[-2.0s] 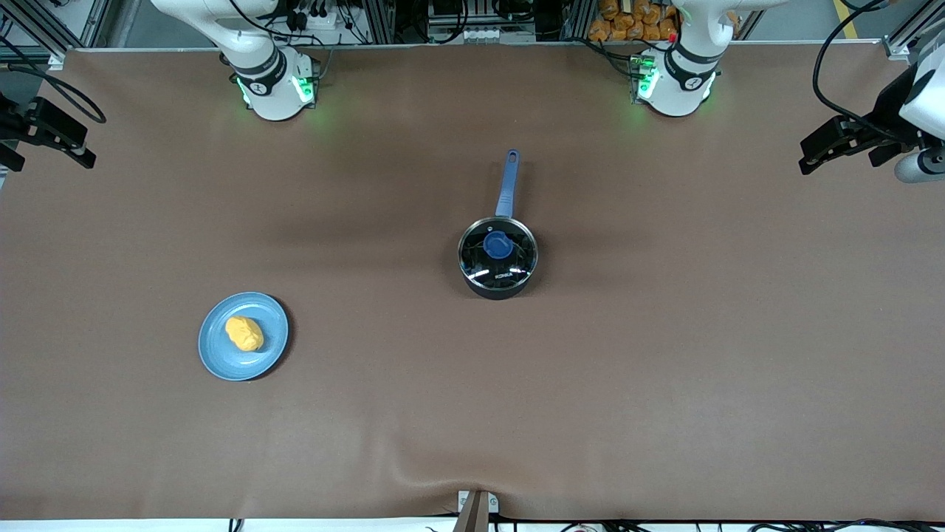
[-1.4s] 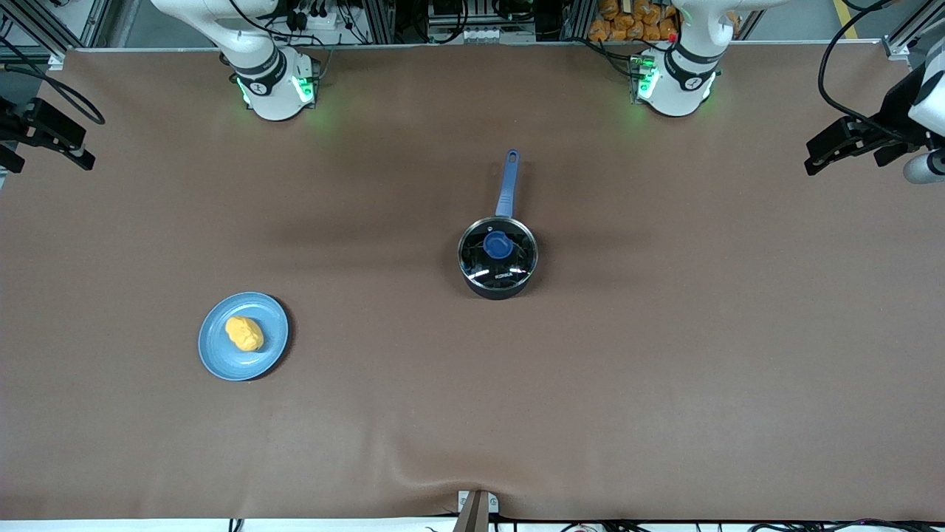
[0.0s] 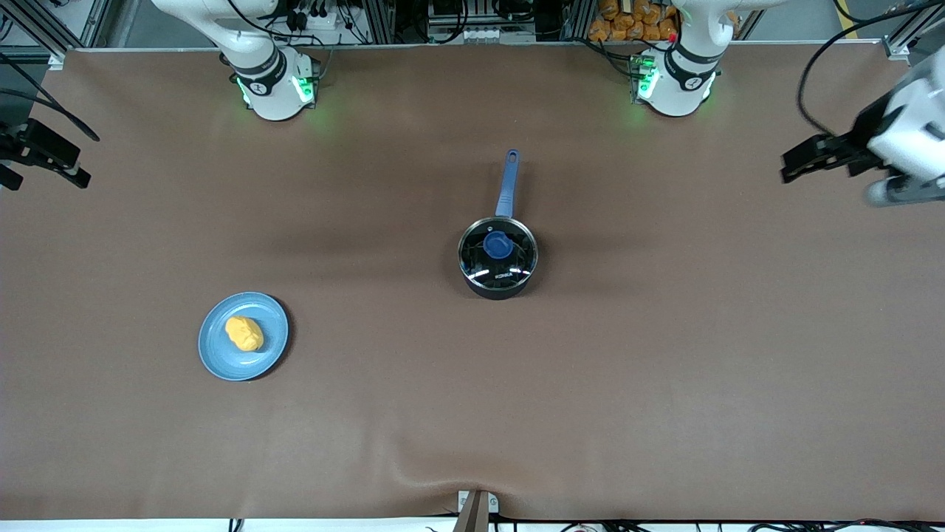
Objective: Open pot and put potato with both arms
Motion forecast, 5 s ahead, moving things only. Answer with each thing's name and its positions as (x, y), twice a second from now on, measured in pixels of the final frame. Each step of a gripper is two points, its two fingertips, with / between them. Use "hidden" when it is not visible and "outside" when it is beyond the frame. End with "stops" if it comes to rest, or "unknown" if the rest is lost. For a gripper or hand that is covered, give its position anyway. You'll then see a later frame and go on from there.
glass lid with blue knob: (498, 253) (498, 253) (498, 253) (498, 253) (498, 253) (498, 253) (498, 253) (498, 253) (506, 255) (553, 269) (625, 285)
robot's left gripper: (787, 178)/(848, 170) (660, 222)/(713, 207) (556, 248)/(599, 225) (499, 256)/(536, 230) (487, 270)/(519, 243) (481, 262)/(512, 236) (478, 254)/(509, 228) (485, 254)/(506, 235) (487, 255)/(506, 238) (526, 269)/(546, 250) (626, 291)/(648, 271)
robot's right gripper: (24, 185)/(86, 183) (54, 212)/(114, 208) (81, 275)/(135, 248) (146, 324)/(184, 291) (182, 336)/(216, 305) (200, 344)/(233, 315) (210, 347)/(242, 320) (220, 347)/(251, 321) (224, 347)/(253, 322) (233, 342)/(249, 328) (219, 336)/(238, 323)

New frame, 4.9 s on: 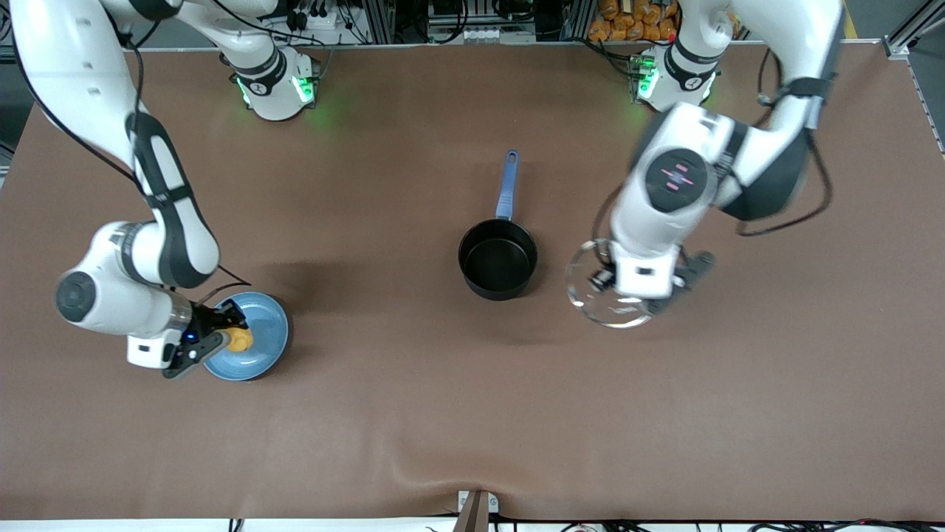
yellow potato: (236, 337) (240, 326) (336, 303) (417, 276) (484, 263) (493, 265) stops
glass lid with blue knob: (611, 284) (685, 291) stops
robot's left gripper: (606, 285)/(628, 265) (680, 296)/(701, 277) (676, 295)/(694, 278) (686, 294)/(703, 278) (684, 299)/(706, 277) (732, 285)/(772, 259) (782, 242)/(836, 219) (793, 217)/(855, 203) (798, 199)/(861, 186) (789, 196)/(850, 185) (785, 180)/(847, 171)
robot's right gripper: (224, 338)/(242, 325) (231, 324)/(254, 314) (325, 297)/(350, 293) (408, 270)/(433, 269) (473, 259)/(495, 258) (481, 263)/(502, 262) (482, 268)/(502, 267) (479, 268)/(505, 267) (465, 271)/(493, 272) (364, 254)/(396, 259) (211, 244)/(255, 251)

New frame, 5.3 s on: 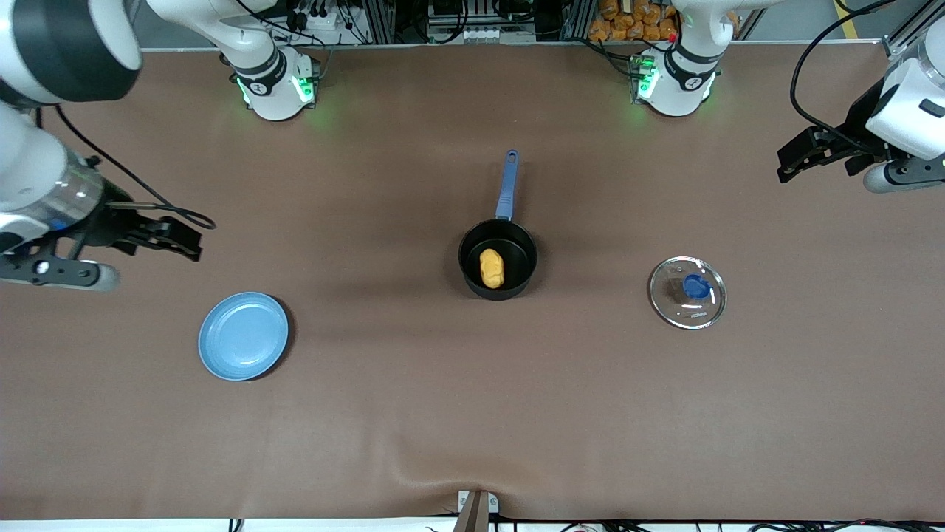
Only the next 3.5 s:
robot's right gripper: (136, 249)/(194, 254) (66, 256)/(128, 251) (58, 253)/(120, 246) (48, 235)/(117, 226) (40, 214)/(109, 205) (37, 213)/(102, 206) (40, 210)/(104, 203) (45, 207)/(108, 200)

